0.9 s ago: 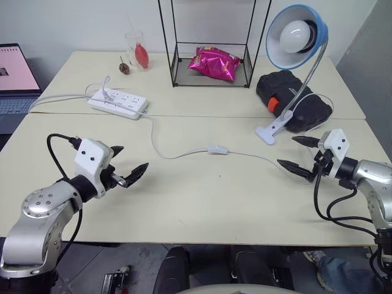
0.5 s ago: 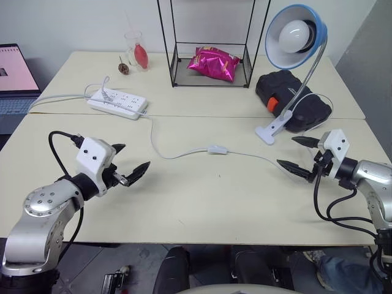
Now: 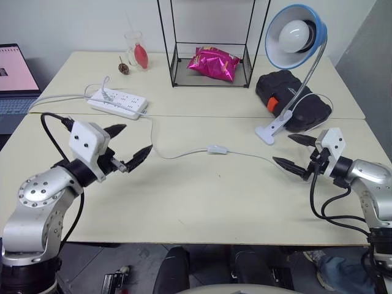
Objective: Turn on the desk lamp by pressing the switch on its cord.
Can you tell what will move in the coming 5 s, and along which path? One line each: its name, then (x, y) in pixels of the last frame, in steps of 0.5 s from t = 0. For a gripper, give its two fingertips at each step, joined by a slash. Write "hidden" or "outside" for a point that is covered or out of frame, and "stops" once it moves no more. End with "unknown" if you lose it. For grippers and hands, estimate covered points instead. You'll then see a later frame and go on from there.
white inline cord switch: (217, 150) (217, 150) (217, 150) (217, 150) (217, 150) (218, 150) (220, 152) (215, 141) (216, 132) (215, 128) (216, 121)
left gripper: (127, 125)/(153, 145) (132, 110)/(158, 130) (160, 120)/(179, 140) (188, 131)/(200, 150) (208, 143)/(216, 160) (213, 146)/(220, 159) (216, 148)/(220, 156) (212, 136)/(216, 145) (213, 127)/(216, 137) (213, 124)/(216, 134) (213, 117)/(218, 127)
right gripper: (288, 136)/(272, 157) (285, 128)/(271, 148) (278, 137)/(263, 158) (271, 146)/(255, 168) (268, 152)/(251, 173) (268, 155)/(251, 178) (268, 156)/(251, 178) (262, 161)/(246, 184) (252, 173)/(239, 196) (250, 177)/(237, 197) (245, 167)/(230, 177)

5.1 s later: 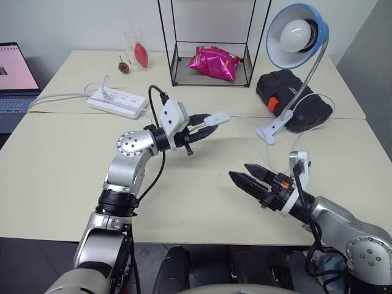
white inline cord switch: (217, 119) (220, 129) (221, 130) (222, 130) (222, 130) (220, 130) (219, 130) (211, 134) (210, 149) (209, 155) (208, 153)
left gripper: (213, 115)/(218, 126) (216, 126)/(222, 136) (216, 127)/(223, 138) (217, 127)/(223, 138) (217, 127)/(222, 138) (215, 127)/(221, 138) (213, 127)/(220, 137) (206, 132)/(213, 142) (206, 146)/(211, 155) (203, 150)/(209, 161) (193, 142)/(203, 160)
right gripper: (244, 164)/(228, 172) (227, 137)/(223, 132) (221, 134)/(214, 123) (221, 134)/(214, 126) (222, 137)/(218, 132) (226, 145)/(221, 140) (230, 153)/(225, 148) (251, 150)/(237, 170) (261, 142)/(248, 167) (260, 145)/(249, 170) (258, 147)/(248, 171)

